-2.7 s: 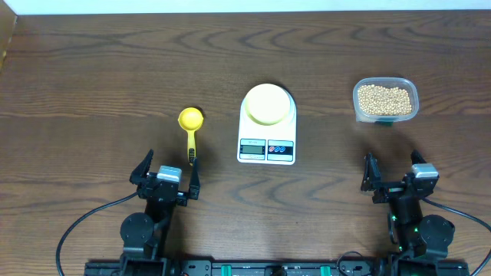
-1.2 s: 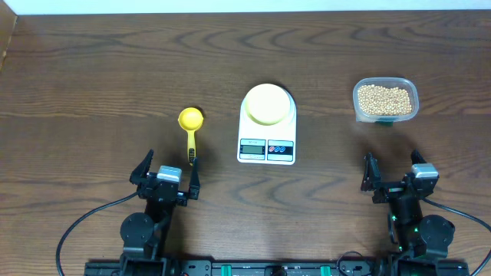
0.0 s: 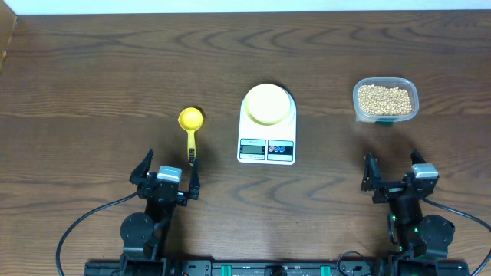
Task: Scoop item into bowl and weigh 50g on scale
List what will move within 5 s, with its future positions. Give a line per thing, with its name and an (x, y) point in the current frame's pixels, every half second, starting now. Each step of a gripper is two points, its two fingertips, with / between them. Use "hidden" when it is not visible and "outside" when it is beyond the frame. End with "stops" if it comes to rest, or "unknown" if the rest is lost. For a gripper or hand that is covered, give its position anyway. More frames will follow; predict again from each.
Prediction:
robot's left gripper: (155, 151)/(195, 160) (155, 151)/(195, 160) (155, 151)/(195, 160) (155, 151)/(195, 160) (155, 151)/(195, 160) (155, 151)/(195, 160) (152, 148)/(194, 157) (138, 124)/(185, 134) (162, 103)/(200, 115) (177, 123)/(210, 133) (182, 136)/(213, 142)

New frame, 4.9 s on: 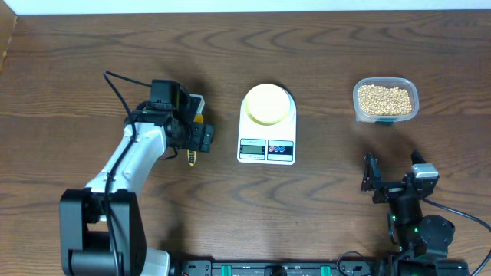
yellow measuring scoop: (191, 132) (196, 132) (194, 132) (194, 131) (194, 130) (194, 127) (193, 112) (178, 89) (159, 70) (160, 67) (160, 66)
robot's left gripper: (182, 134)/(212, 140) (192, 141)/(208, 143) (183, 132)/(208, 136) (186, 133)/(205, 135) (190, 133)/(201, 134) (191, 132)/(199, 133) (192, 124)/(198, 123) (171, 89)/(174, 87) (161, 71)/(163, 68) stops
robot's right gripper: (369, 154)/(411, 151) (369, 154)/(411, 151) (369, 154)/(411, 151) (369, 154)/(411, 151) (369, 154)/(411, 151) (369, 154)/(411, 151) (369, 154)/(411, 151) (369, 154)/(411, 151) (369, 154)/(411, 151) (369, 154)/(411, 151) (381, 146)/(429, 143)

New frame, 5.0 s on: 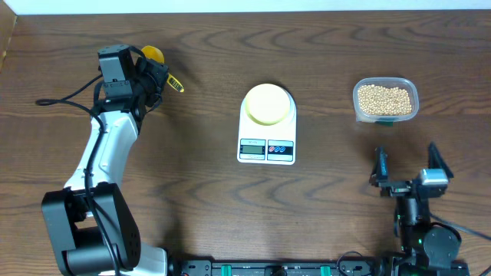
yellow measuring scoop: (160, 66) (161, 64) (163, 64) (168, 52) (173, 40) (182, 31) (210, 35) (238, 38) stops
robot's left gripper: (162, 69)/(163, 66) (162, 67)/(163, 64) (165, 67)/(166, 64) (171, 55)/(171, 52) (172, 48)/(172, 45) (189, 35)/(188, 31) (224, 40)/(223, 37) (247, 46)/(247, 42) (243, 43)/(242, 40) stops
robot's right gripper: (381, 146)/(429, 143) (388, 123)/(444, 115) (375, 43)/(421, 22) (357, 45)/(391, 26) (358, 31)/(370, 32) (324, 19)/(342, 20) (274, 40)/(293, 38) (242, 53)/(258, 49) (238, 56)/(252, 52) (240, 61)/(251, 59) (248, 57)/(251, 57)

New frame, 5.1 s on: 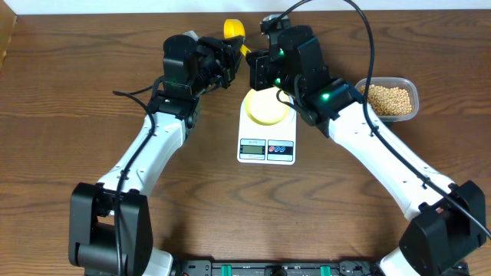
yellow measuring scoop: (240, 39) (240, 39) (289, 42) (355, 47) (401, 71) (405, 90) (398, 94) stops
robot's left gripper: (242, 42)/(242, 39) (242, 42)/(242, 39) (237, 53)/(246, 26) (227, 47)/(247, 30) (227, 47)/(248, 31) (227, 49)/(248, 33) (227, 50)/(248, 34) (226, 51)/(249, 37) (229, 57)/(255, 50) (228, 73)/(263, 80) (252, 88)/(282, 113)
robot's right gripper: (249, 57)/(249, 57) (250, 58)/(250, 58) (261, 45)/(261, 45) (344, 37)/(344, 37) (422, 78)/(422, 78) (403, 94)/(403, 94) (392, 98)/(410, 101) (391, 63)/(430, 69) stops

